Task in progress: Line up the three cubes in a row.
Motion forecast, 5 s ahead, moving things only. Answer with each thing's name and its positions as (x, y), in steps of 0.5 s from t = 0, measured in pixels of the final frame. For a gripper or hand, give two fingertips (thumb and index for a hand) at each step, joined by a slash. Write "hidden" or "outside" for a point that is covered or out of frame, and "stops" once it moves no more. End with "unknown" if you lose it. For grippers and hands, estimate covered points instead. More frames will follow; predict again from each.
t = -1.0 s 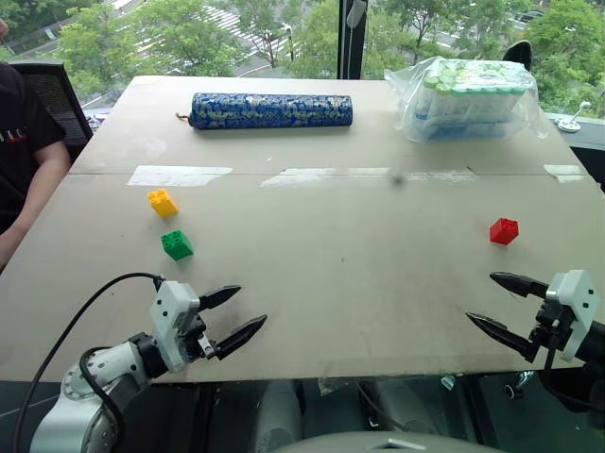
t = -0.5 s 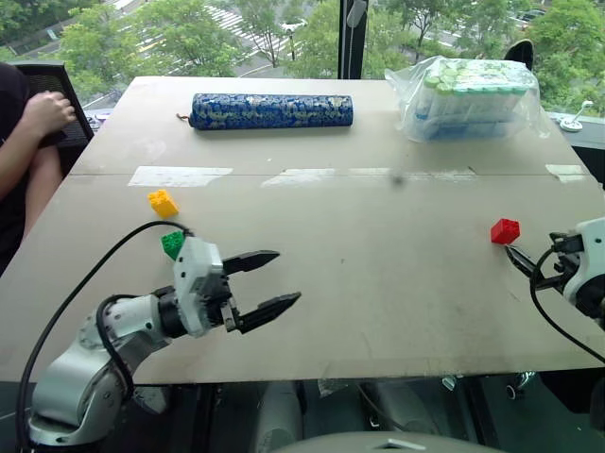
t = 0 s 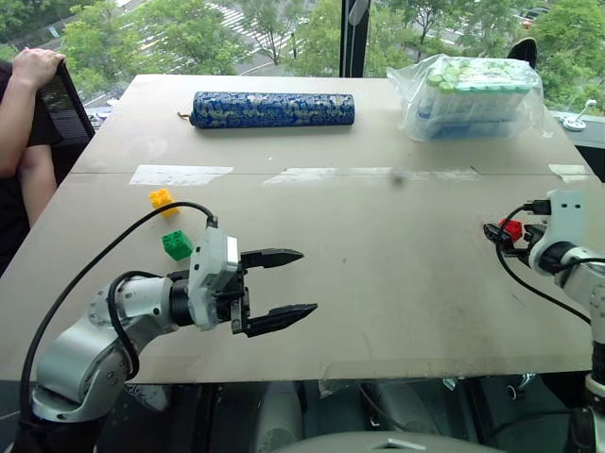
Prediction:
red cube: (510, 230) (497, 229) (411, 239) (377, 244) (378, 244) (379, 244) (379, 244) (385, 245) (382, 245) stops
green cube: (177, 245) (177, 245) (177, 245) (177, 245) (178, 245) (180, 243) (183, 243) (278, 235) (318, 245) (327, 244) (322, 247)
yellow cube: (163, 203) (163, 203) (163, 203) (163, 203) (164, 202) (167, 200) (167, 200) (177, 197) (172, 198) (173, 198) (167, 200)
left gripper: (304, 255)/(319, 305) (303, 263)/(318, 313) (283, 275)/(298, 325) (268, 280)/(283, 331) (237, 269)/(259, 305) (170, 241)/(213, 243) (167, 236)/(197, 229) (284, 222)/(294, 235) (332, 236)/(332, 254) (337, 231)/(338, 251) (315, 198)/(323, 235)
right gripper: (523, 225)/(484, 225) (506, 221)/(483, 228) (411, 229)/(403, 247) (371, 230)/(372, 259) (371, 225)/(374, 268) (378, 222)/(377, 277) (387, 222)/(382, 277) (420, 230)/(405, 281) (453, 253)/(435, 304) stops
human hand on the right: (47, 53)/(63, 58) (51, 54)/(67, 59) (52, 53)/(68, 59) (53, 54)/(68, 59) (56, 53)/(72, 59) (60, 52)/(76, 58) (60, 52)/(76, 58) (74, 48)/(89, 54) (69, 50)/(83, 55) (71, 49)/(86, 55) (61, 52)/(77, 58)

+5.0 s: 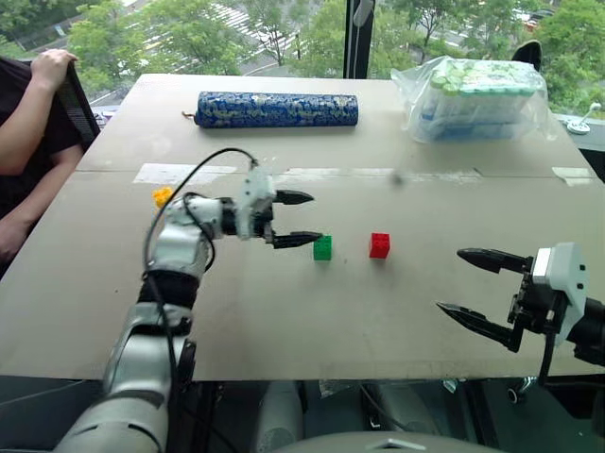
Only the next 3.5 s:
yellow cube: (167, 200) (181, 195) (185, 193) (188, 191) (264, 232) (274, 239) (283, 238) (275, 243)
left gripper: (315, 198)/(323, 235) (159, 186)/(203, 179) (165, 191)/(199, 186) (176, 186)/(201, 182) (270, 224)/(276, 242) (279, 229)/(285, 249) (286, 228)/(292, 248) (281, 218)/(282, 252)
right gripper: (457, 252)/(436, 303) (431, 238)/(416, 288) (427, 235)/(416, 288) (431, 238)/(418, 291) (431, 243)/(417, 297) (433, 250)/(419, 304) (439, 249)/(423, 303) (442, 256)/(425, 309)
human hand on the left: (0, 245)/(1, 264) (0, 240)/(4, 257) (2, 239)/(9, 253) (1, 240)/(8, 255) (2, 240)/(9, 254) (1, 243)/(9, 256) (0, 243)/(8, 260) (0, 248)/(7, 265)
human hand on the right: (61, 52)/(77, 58) (81, 47)/(96, 53) (89, 45)/(104, 51) (87, 45)/(102, 51) (88, 44)/(103, 50) (86, 45)/(101, 52) (80, 47)/(95, 53) (74, 49)/(89, 55)

